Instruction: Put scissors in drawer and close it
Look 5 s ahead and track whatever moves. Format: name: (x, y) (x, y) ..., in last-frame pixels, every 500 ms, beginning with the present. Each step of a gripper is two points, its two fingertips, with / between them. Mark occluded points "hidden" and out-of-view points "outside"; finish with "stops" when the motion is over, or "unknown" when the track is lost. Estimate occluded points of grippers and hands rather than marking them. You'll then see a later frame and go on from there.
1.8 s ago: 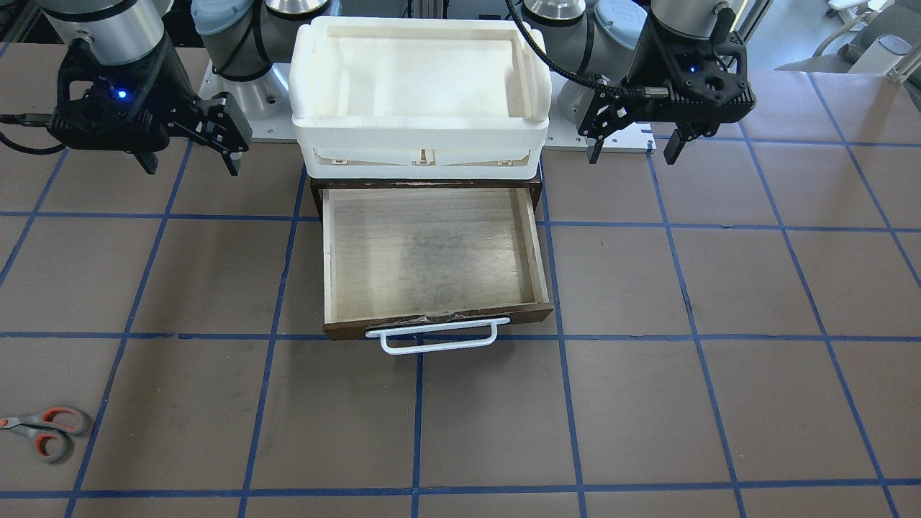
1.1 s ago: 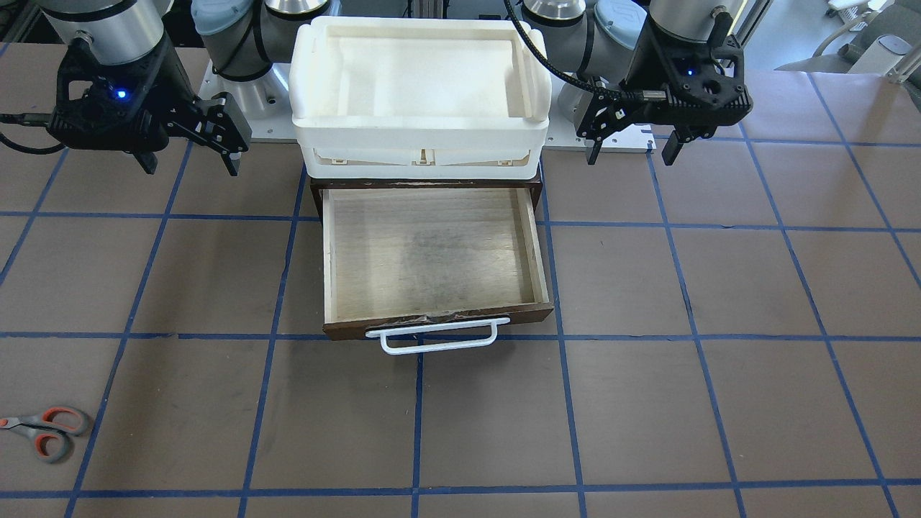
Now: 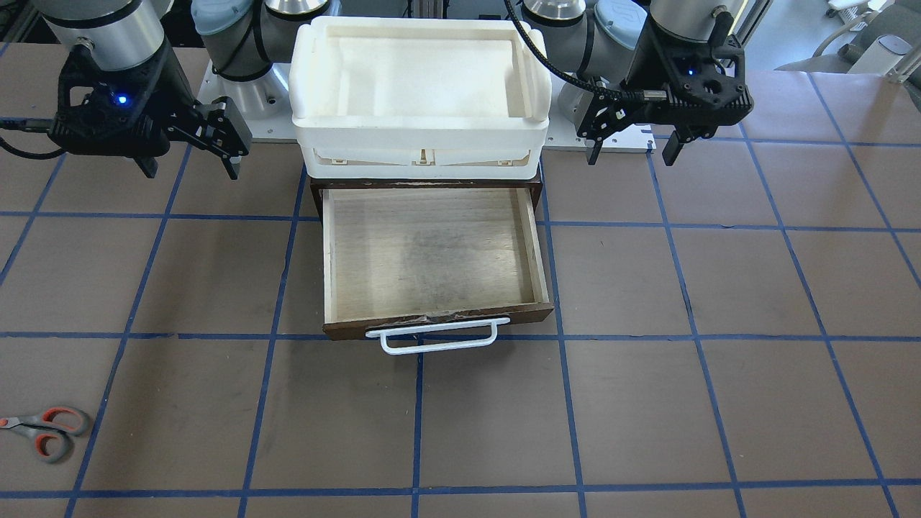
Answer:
left gripper: (151, 177)/(235, 178) (138, 189)/(222, 183) (125, 200)/(209, 187) (106, 225)/(188, 202) (70, 288)/(143, 246) (36, 348)/(99, 290) (23, 368)/(72, 316) (9, 387)/(45, 342) (0, 408)/(27, 365) (2, 429)/(29, 380) (9, 442)/(35, 386)

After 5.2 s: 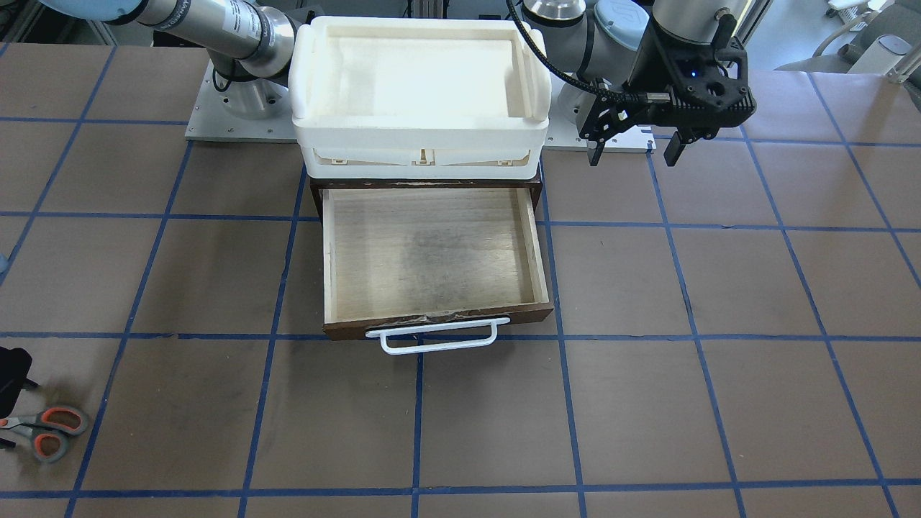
orange-handled scissors: (29, 429) (31, 424) (30, 419) (29, 414) (89, 389) (194, 348) (302, 306) (373, 280) (397, 275) (421, 270) (435, 269)
left gripper: (12, 448)/(37, 388) (5, 429)/(19, 411) (3, 425)/(14, 411) (1, 422)/(11, 408) (53, 400)/(64, 386) (162, 360)/(171, 345) (275, 317)/(282, 302) (352, 290)/(357, 275) (381, 283)/(384, 269) (409, 276)/(412, 264) (418, 274)/(423, 261)

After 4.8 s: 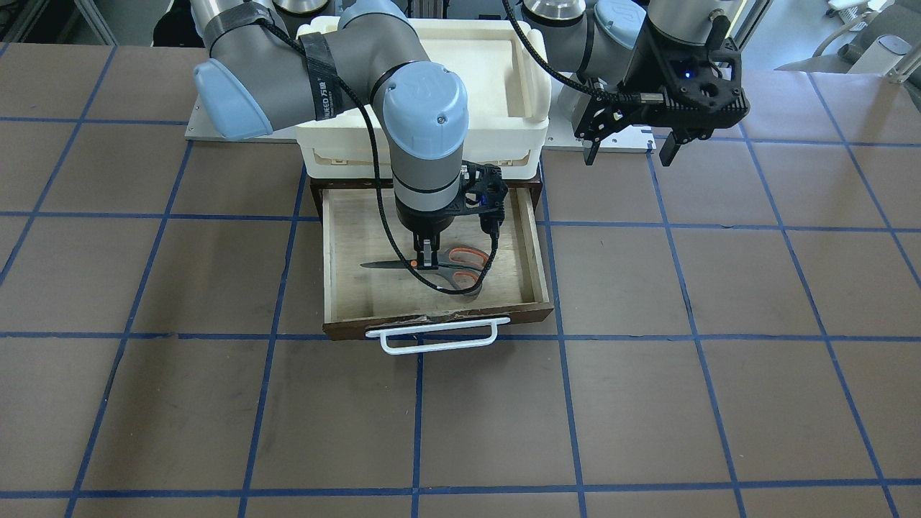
left gripper: (426, 272)/(427, 260) (408, 276)/(416, 263) (327, 270)/(372, 252) (233, 258)/(319, 238) (206, 247)/(295, 234) (176, 239)/(264, 228) (160, 228)/(247, 221) (158, 216)/(243, 213) (157, 204)/(239, 204) (161, 194)/(242, 196) (162, 187)/(243, 190)
right gripper: (589, 164)/(665, 165) (589, 164)/(665, 165) (589, 163)/(666, 165) (590, 166)/(667, 167) (589, 180)/(664, 180) (575, 193)/(650, 193) (533, 220)/(609, 219) (467, 260)/(545, 258) (403, 298)/(484, 295) (389, 301)/(469, 298) (387, 320)/(471, 317)

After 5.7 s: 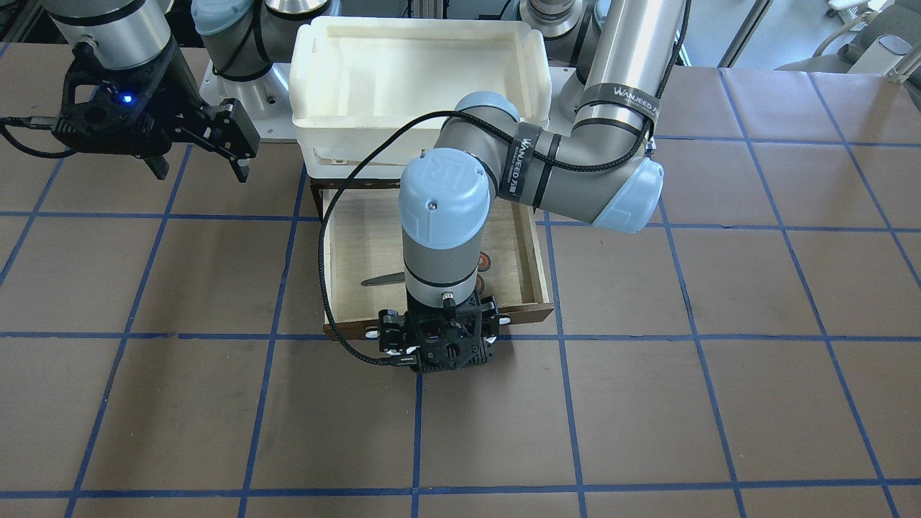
orange-handled scissors: (436, 273) (436, 273) (436, 273) (436, 271) (435, 269) (435, 267) (433, 255) (432, 242) hidden hidden hidden
wooden drawer with white handle: (433, 262) (433, 262) (433, 262) (433, 259) (432, 256) (432, 252) (431, 241) (430, 227) (429, 209) (427, 191) (427, 187)
left gripper: (161, 178)/(242, 181) (162, 176)/(243, 179) (164, 174)/(244, 177) (166, 175)/(246, 177) (168, 176)/(248, 178) (171, 177)/(250, 178) (169, 177)/(249, 179) (167, 177)/(246, 180) (164, 187)/(243, 190) (160, 198)/(239, 203) (159, 201)/(238, 206)
right gripper: (394, 360)/(484, 355) (403, 370)/(484, 365) (411, 381)/(484, 375) (417, 378)/(475, 374) (422, 372)/(464, 369) (428, 367)/(454, 365) (429, 350)/(452, 348) (429, 330)/(452, 329) (424, 300)/(447, 299) (417, 269)/(441, 267) (414, 271)/(461, 269)

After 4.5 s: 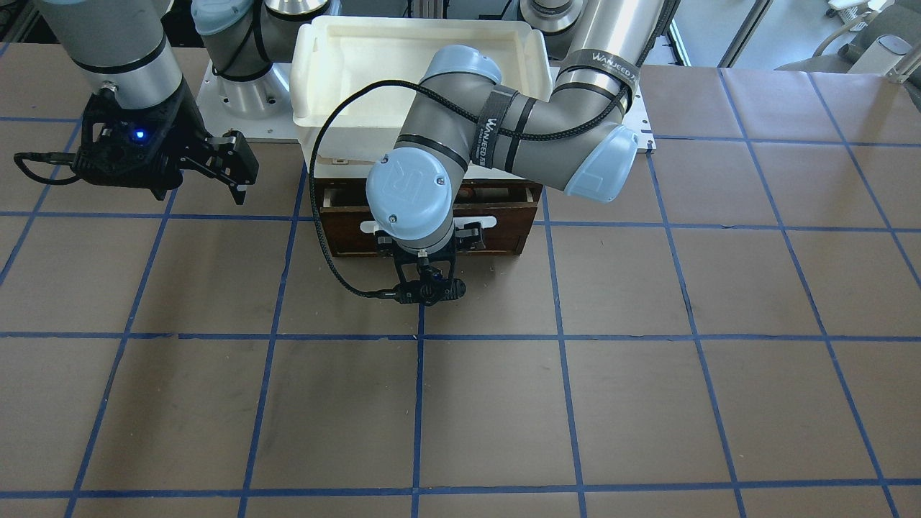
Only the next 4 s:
right gripper: (417, 268)/(440, 266) (414, 271)/(462, 269) (410, 275)/(484, 272) (422, 258)/(506, 256) (448, 224)/(530, 223) (473, 190)/(554, 190) (511, 176)/(593, 176) (561, 180)/(644, 179) (594, 183)/(678, 181)

